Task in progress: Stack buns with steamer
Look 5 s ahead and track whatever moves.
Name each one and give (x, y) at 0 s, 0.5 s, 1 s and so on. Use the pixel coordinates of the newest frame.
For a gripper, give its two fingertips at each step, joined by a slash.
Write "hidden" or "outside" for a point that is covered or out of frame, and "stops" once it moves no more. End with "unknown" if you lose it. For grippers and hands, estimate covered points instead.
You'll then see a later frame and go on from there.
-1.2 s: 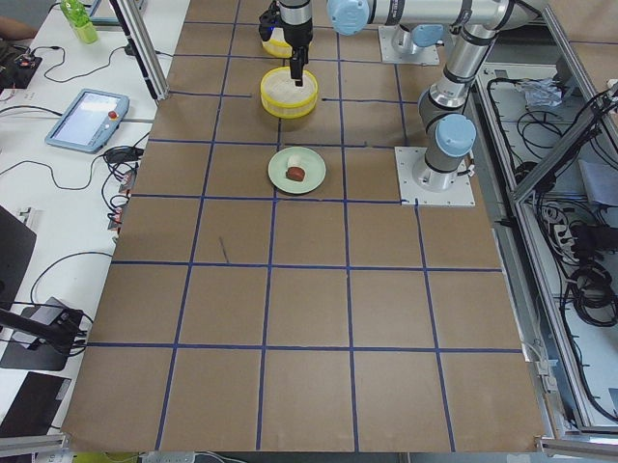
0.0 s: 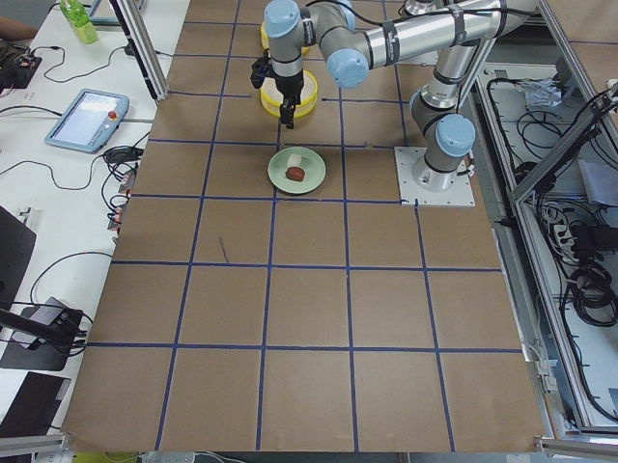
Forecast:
white bun: (294, 161) (294, 161) (294, 161) (294, 161) (292, 153) (290, 142) (291, 106) (288, 87) (282, 93) hidden hidden
yellow steamer tier: (286, 37) (286, 37) (286, 37) (286, 37) (288, 36) (290, 34) (286, 28) (279, 23) (277, 26) (280, 48) (282, 68)
left gripper: (291, 128)/(284, 123) (292, 140)/(285, 135) (293, 152)/(286, 147) (294, 164)/(288, 159) (293, 153)/(287, 148) (293, 139)/(287, 135) (293, 104)/(289, 100) (290, 83)/(288, 79) (288, 86)/(286, 81) (287, 126)/(283, 122) (286, 161)/(280, 156)
right gripper: outside outside outside (293, 21)/(293, 15) (292, 22)/(292, 16) (292, 22)/(292, 17) outside outside outside outside (288, 54)/(288, 50)

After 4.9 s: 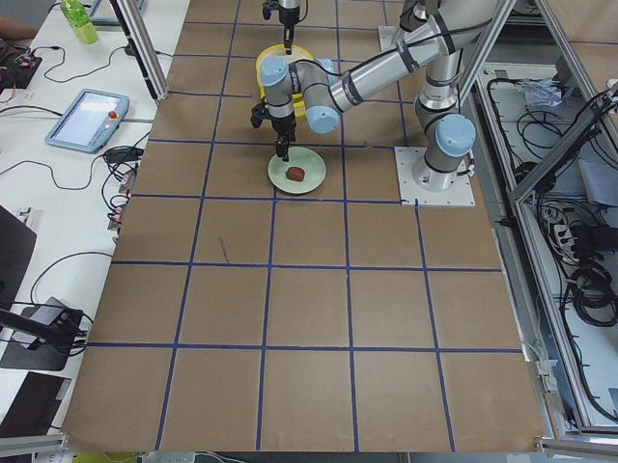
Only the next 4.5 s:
brown bun: (295, 174) (292, 169) (289, 165) (286, 160) (284, 115) (284, 94) (284, 76) (281, 75) (278, 74) (274, 73)
yellow steamer tier: (282, 68) (284, 71) (286, 75) stops
left gripper: (286, 161)/(280, 156) (285, 161)/(280, 156) (285, 161)/(281, 156) (284, 161)/(281, 155) (283, 116)/(281, 110) (284, 95)/(282, 89) (286, 77)/(284, 72) (286, 80)/(284, 74) (287, 84)/(285, 77) (288, 88)/(285, 80)

